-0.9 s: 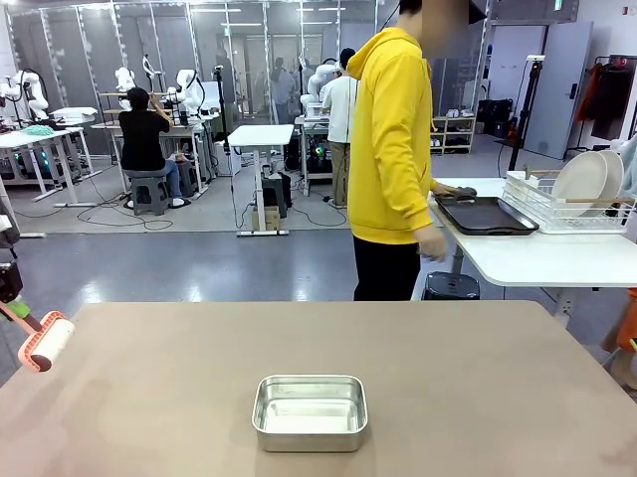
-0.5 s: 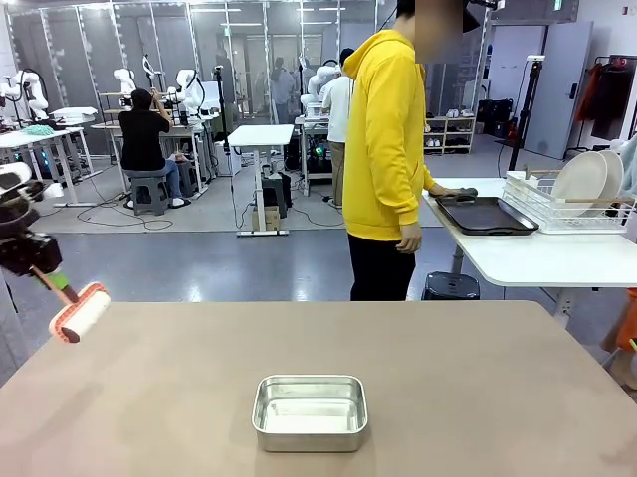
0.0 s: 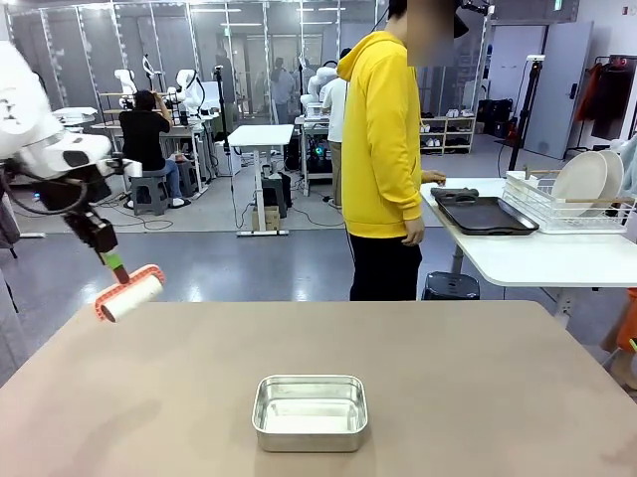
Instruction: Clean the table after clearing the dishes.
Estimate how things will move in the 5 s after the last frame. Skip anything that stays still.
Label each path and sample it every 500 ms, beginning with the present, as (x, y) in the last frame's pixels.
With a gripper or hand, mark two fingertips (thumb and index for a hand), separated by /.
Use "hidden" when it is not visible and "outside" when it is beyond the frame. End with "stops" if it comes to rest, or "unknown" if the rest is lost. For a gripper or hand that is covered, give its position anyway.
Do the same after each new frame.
pink lint roller: (125, 285) (171, 310) (186, 320) (200, 329) (233, 343) (271, 358) (300, 371) (300, 375) (305, 378) stops
human hand on the left: (420, 240)/(409, 245) (422, 241)/(413, 247) (356, 258)/(348, 265) (291, 276)/(284, 282) (276, 280)/(271, 286) (275, 280)/(272, 286) (274, 281)/(273, 287) (259, 280)/(257, 288) (246, 282)/(244, 290) (243, 286)/(241, 293) (239, 288)/(238, 295)
human hand on the right: (438, 183)/(445, 184) outside outside (378, 251)/(380, 258) (377, 259)/(379, 266) (375, 269)/(377, 276) (377, 277)/(379, 284) (369, 280)/(371, 287) (354, 282)/(356, 289) (349, 282)/(351, 289) (346, 282)/(349, 289)
robot's left gripper: (109, 266)/(104, 263) (160, 286)/(159, 281) (192, 308)/(195, 301) (191, 310)/(194, 303) (240, 344)/(244, 336) (282, 341)/(286, 333) (299, 350)/(302, 343) (295, 354)/(298, 348) (305, 357)/(308, 350) (304, 361)/(306, 355) (304, 367)/(305, 360)

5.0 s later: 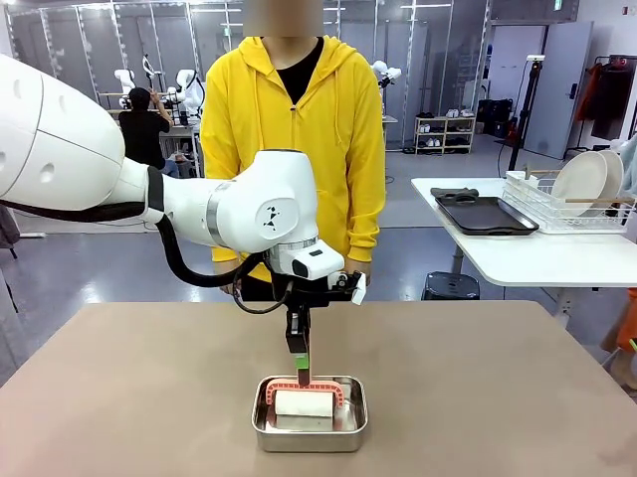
robot's left gripper: (304, 367)/(305, 360) (304, 367)/(305, 360) (304, 366)/(306, 360) (302, 365)/(305, 350) (289, 337)/(292, 311) (256, 301)/(249, 283) (268, 310)/(262, 292) (268, 307)/(262, 289) (259, 281)/(252, 278) (167, 222)/(172, 247) (45, 225)/(62, 258)

